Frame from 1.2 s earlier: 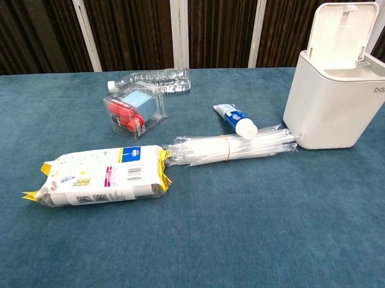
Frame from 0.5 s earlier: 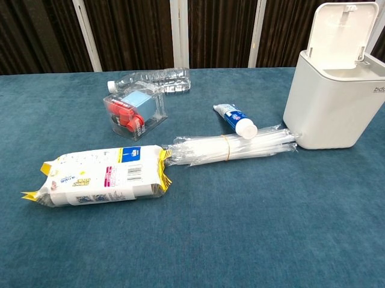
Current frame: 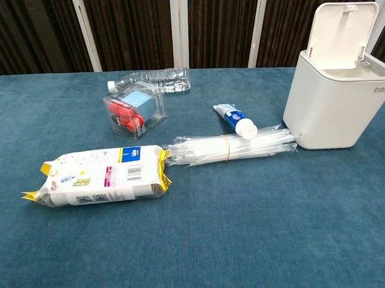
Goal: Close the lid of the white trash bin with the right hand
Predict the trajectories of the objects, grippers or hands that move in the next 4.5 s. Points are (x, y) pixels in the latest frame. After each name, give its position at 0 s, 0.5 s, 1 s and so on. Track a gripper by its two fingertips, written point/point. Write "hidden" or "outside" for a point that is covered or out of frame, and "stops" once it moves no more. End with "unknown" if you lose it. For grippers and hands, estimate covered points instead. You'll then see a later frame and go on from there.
white trash bin lid: (341, 35) (341, 35) (341, 35) (343, 36) (345, 37) (347, 53) (347, 61) (346, 64) stops
right gripper: outside outside (357, 18)/(360, 17) (356, 20)/(359, 18) (355, 22)/(357, 20) (360, 48)/(362, 47) (360, 64)/(361, 63) (357, 73)/(359, 72) (358, 57)/(360, 56) (363, 31)/(365, 29)

